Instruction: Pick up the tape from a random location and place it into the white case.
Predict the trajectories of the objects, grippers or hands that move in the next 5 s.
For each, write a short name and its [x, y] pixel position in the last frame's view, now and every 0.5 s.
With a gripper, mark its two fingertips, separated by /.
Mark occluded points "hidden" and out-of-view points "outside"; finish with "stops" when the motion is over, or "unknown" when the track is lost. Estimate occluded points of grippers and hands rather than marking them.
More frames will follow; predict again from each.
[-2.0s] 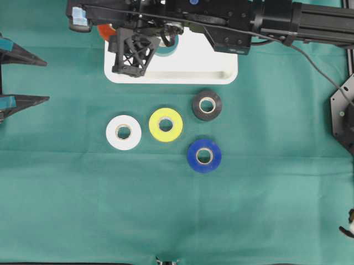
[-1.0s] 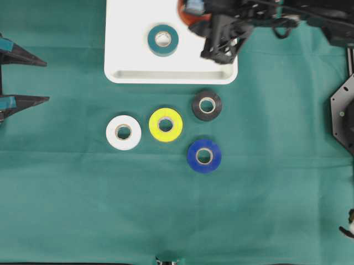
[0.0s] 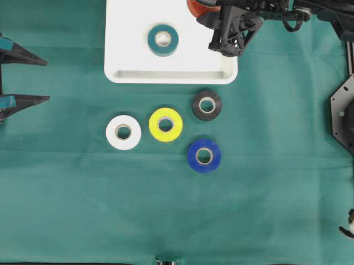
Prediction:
red tape roll: [204, 3] [201, 18] [199, 36] [199, 42] stops
robot's right gripper: [196, 20]/[202, 4] [196, 31]/[201, 16] [188, 53]/[192, 39] [190, 61]/[194, 48] [188, 64]/[195, 43] [185, 50]/[197, 17] [196, 31]/outside [197, 30]/outside [197, 31]/outside [198, 31]/outside [190, 70]/[197, 30]

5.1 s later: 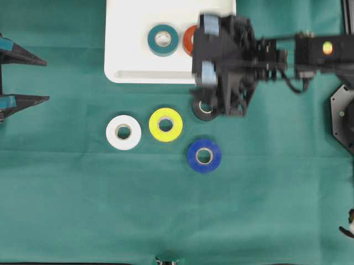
robot's left gripper: [47, 62]/[49, 103] [47, 62]/[49, 103] [47, 62]/[49, 103] [47, 62]/[49, 103] [47, 62]/[49, 103] [48, 64]/[49, 105] [50, 99]/[39, 141] [59, 105]/[48, 147] [95, 110]/[85, 153] [152, 116]/[145, 159] [170, 113]/[165, 155]
robot's right gripper: [188, 93]/[193, 53] [196, 107]/[199, 66] [248, 104]/[249, 61] [265, 118]/[264, 80] [263, 122]/[261, 86] stops

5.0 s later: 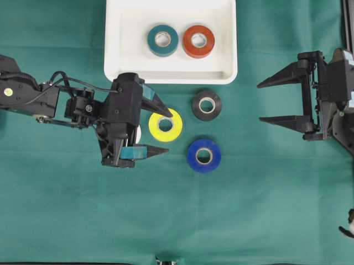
robot's left gripper: [171, 113]/[165, 155] [164, 116]/[160, 156] [163, 118]/[159, 157] [165, 118]/[161, 158] [166, 123]/[162, 161] [165, 131]/[160, 166] [167, 127]/[162, 162] [167, 128]/[163, 161] [163, 140]/[161, 148] stops

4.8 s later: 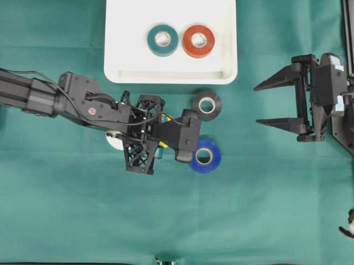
yellow tape roll: [163, 130] [161, 124] [159, 113] [157, 104] [156, 100] [154, 77] [143, 37] [135, 21] [133, 20] [126, 24] [129, 35]
robot's left gripper: [162, 139]/[160, 148] [163, 134]/[162, 143] [160, 123]/[158, 134] [153, 112]/[151, 124] [153, 112]/[151, 124] [153, 85]/[153, 97] [143, 41]/[144, 51] [136, 26]/[138, 36] [134, 27]/[136, 38] [130, 30]/[132, 40] [133, 43]/[135, 52]

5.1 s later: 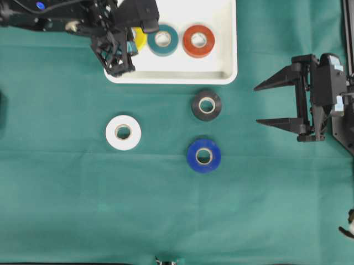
yellow tape roll: [130, 37] [130, 40] [134, 46] stops
robot's left gripper: [135, 44]/[137, 52] [135, 47]/[137, 55] [133, 32]/[142, 66] [131, 32]/[139, 66] [127, 14]/[136, 52] outside/[133, 41] [138, 38]/[139, 82] [142, 71]/[139, 115] [143, 70]/[140, 114] [131, 65]/[128, 111] [105, 59]/[102, 106]

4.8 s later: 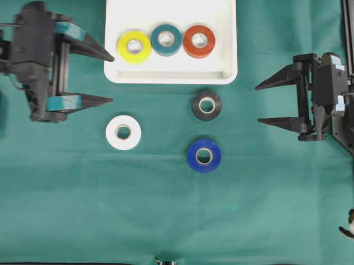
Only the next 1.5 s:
robot's left gripper: [113, 57]/[110, 105] [95, 63]/[93, 109] [89, 68]/[87, 112] [91, 71]/[89, 114]

